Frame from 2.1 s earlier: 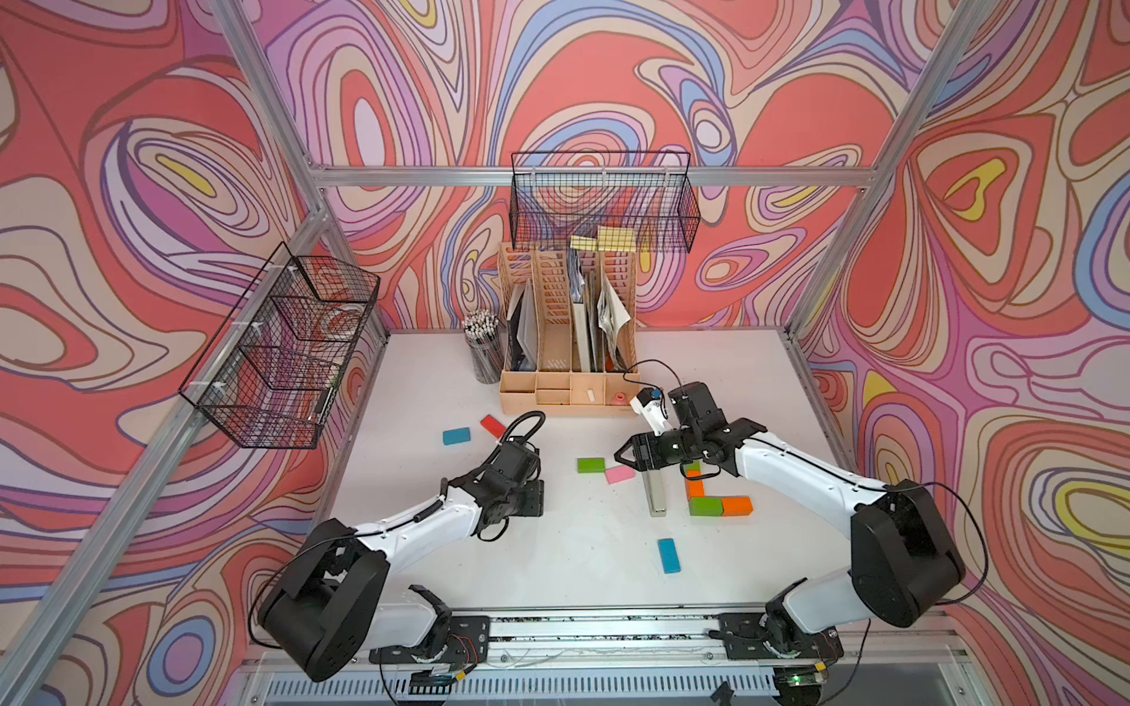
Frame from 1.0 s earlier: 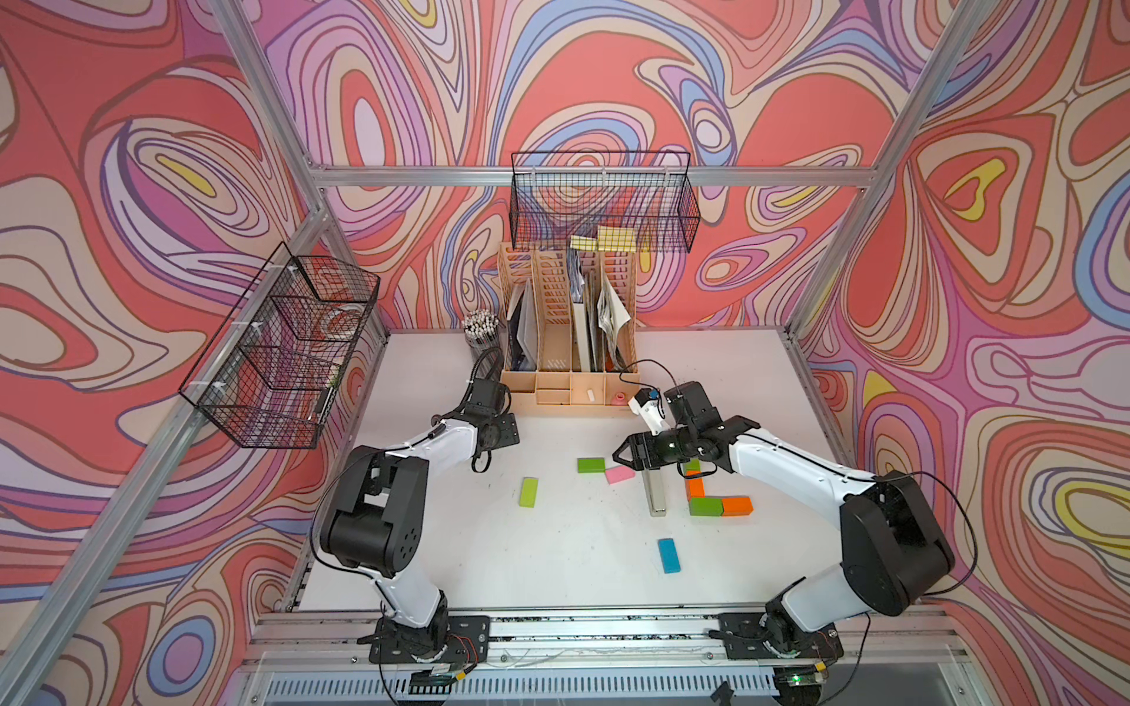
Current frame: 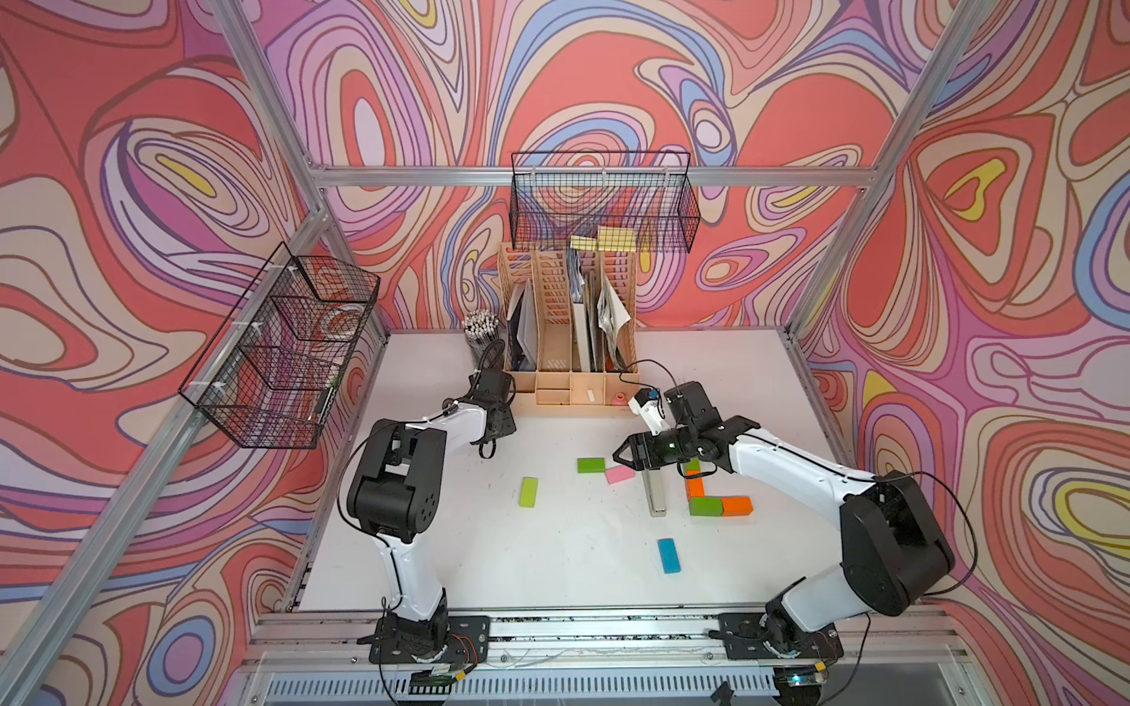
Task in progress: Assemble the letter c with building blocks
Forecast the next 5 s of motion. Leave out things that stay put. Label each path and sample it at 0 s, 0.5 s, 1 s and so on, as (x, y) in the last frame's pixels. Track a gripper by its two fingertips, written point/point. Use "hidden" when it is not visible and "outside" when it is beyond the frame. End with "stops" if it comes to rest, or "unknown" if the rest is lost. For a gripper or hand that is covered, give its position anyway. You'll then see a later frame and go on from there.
robot's left gripper: (485, 427)/(502, 421) (488, 440)/(499, 436) (516, 439)/(528, 438) (527, 446)/(538, 447) (531, 453)/(542, 455) (531, 454)/(542, 456) (530, 462)/(542, 463) stops

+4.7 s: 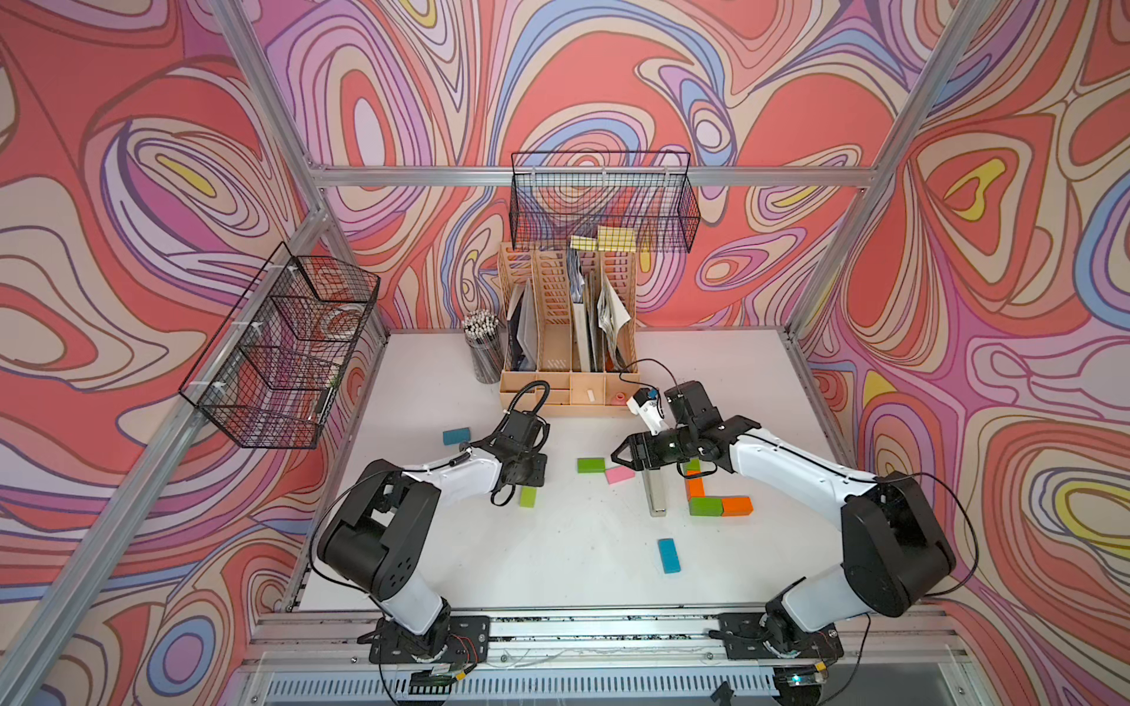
robot's left gripper: (529, 467)/(540, 468) (529, 467)/(541, 468) (527, 468)/(543, 470) (518, 463)/(542, 465) (487, 449)/(521, 446) (449, 446)/(488, 435) (439, 438)/(476, 425) (439, 437)/(472, 425) (440, 438)/(466, 430) stops

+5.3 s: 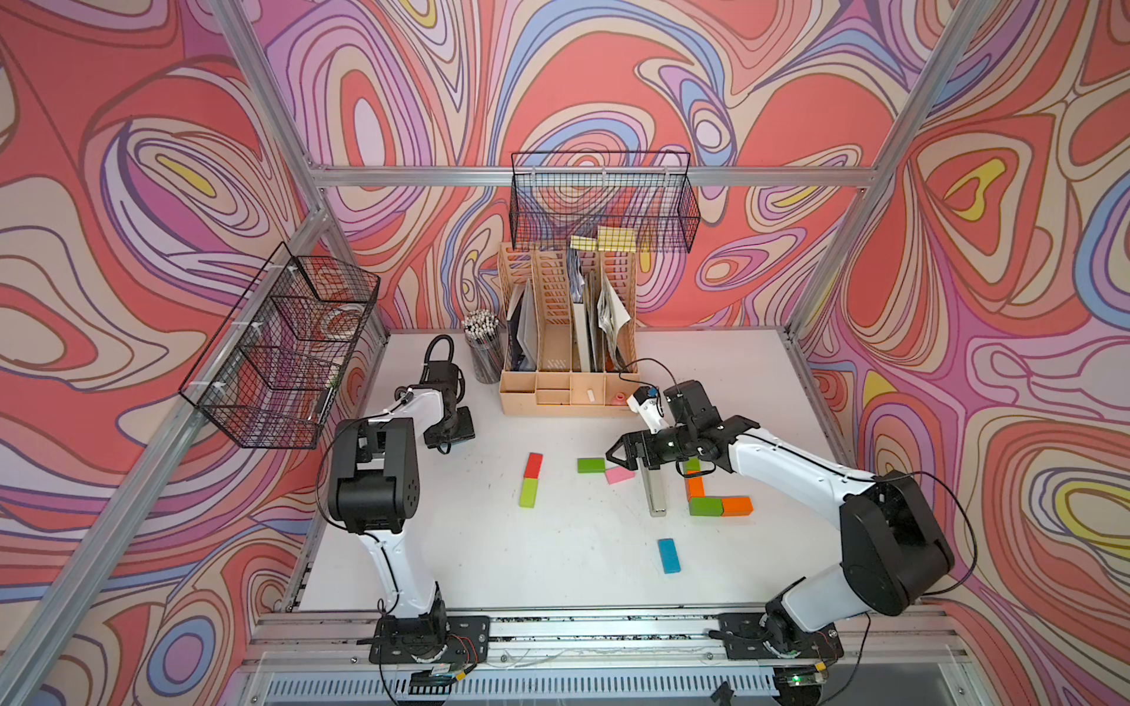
robot's left gripper: (444, 437)/(466, 431) (484, 435)/(508, 432) (520, 438)/(543, 439) (535, 434)/(558, 436) (536, 435)/(560, 438) (535, 440)/(559, 443) (534, 444)/(557, 448) (535, 446)/(559, 450) (533, 445)/(560, 450) (532, 442)/(561, 446) (563, 451)/(595, 455)

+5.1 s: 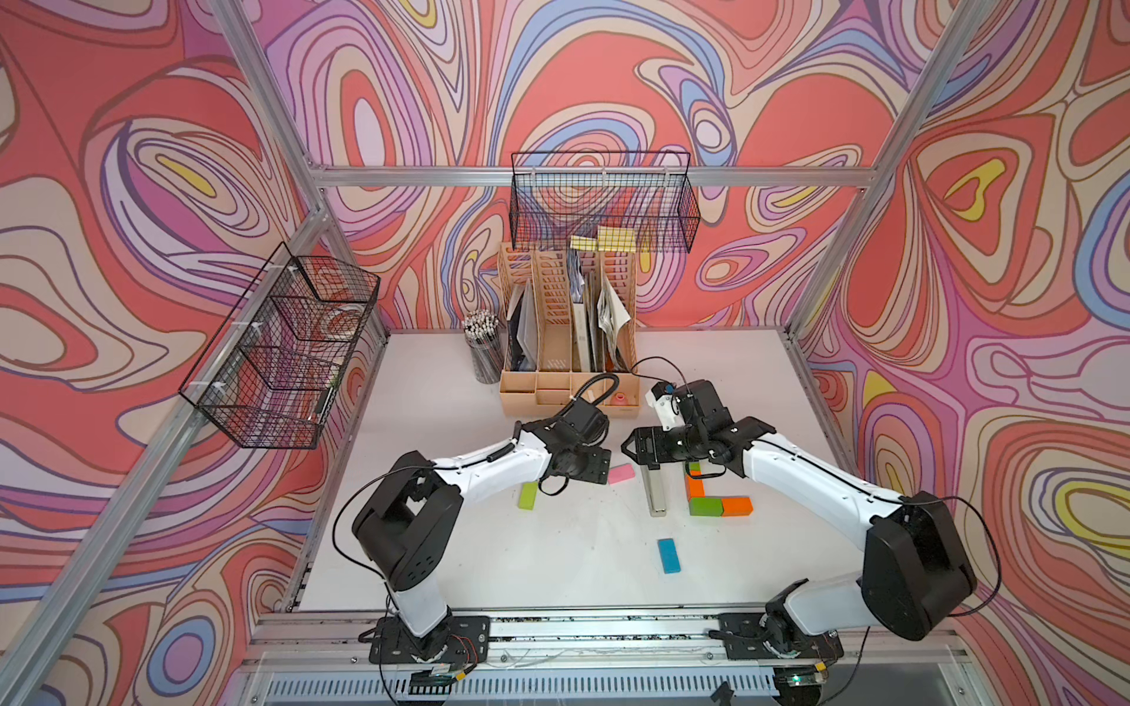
robot's left gripper: (573, 461)/(606, 466) (570, 470)/(605, 470) (576, 463)/(611, 461) (581, 461)/(613, 460) (578, 466)/(603, 465) (559, 476)/(586, 479) (523, 503)/(550, 508) (515, 519)/(542, 523) (518, 516)/(544, 519) stops
robot's right gripper: (622, 448)/(654, 446) (623, 451)/(658, 449) (625, 452)/(660, 449) (625, 453)/(660, 450) (625, 455)/(659, 452) (615, 461)/(643, 457) (611, 463)/(636, 459) stops

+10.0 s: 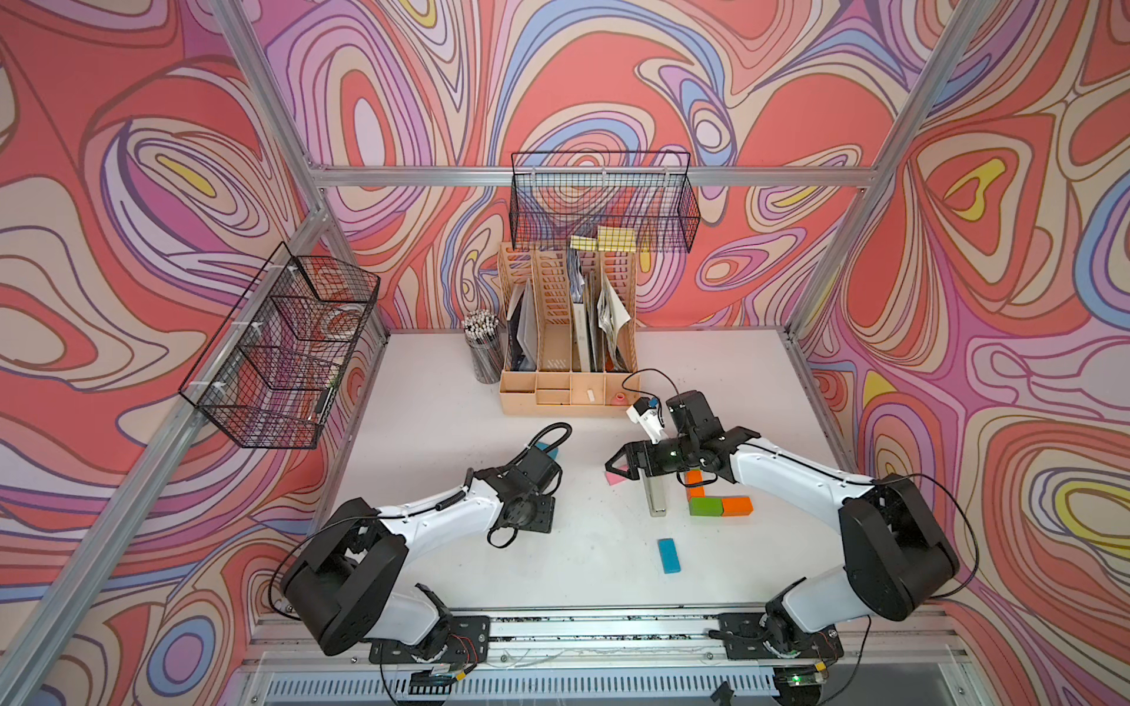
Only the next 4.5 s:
robot's left gripper: (521, 513)/(549, 516) (521, 513)/(548, 515) (520, 511)/(549, 514) (516, 500)/(549, 503) (504, 474)/(535, 474) stops
robot's right gripper: (607, 467)/(631, 463) (607, 467)/(631, 464) (607, 468)/(631, 464) (608, 467)/(632, 463) (613, 454)/(637, 449) (603, 466)/(632, 459) (603, 472)/(634, 465) (604, 474)/(632, 468) (596, 476)/(622, 472) (570, 455)/(594, 459)

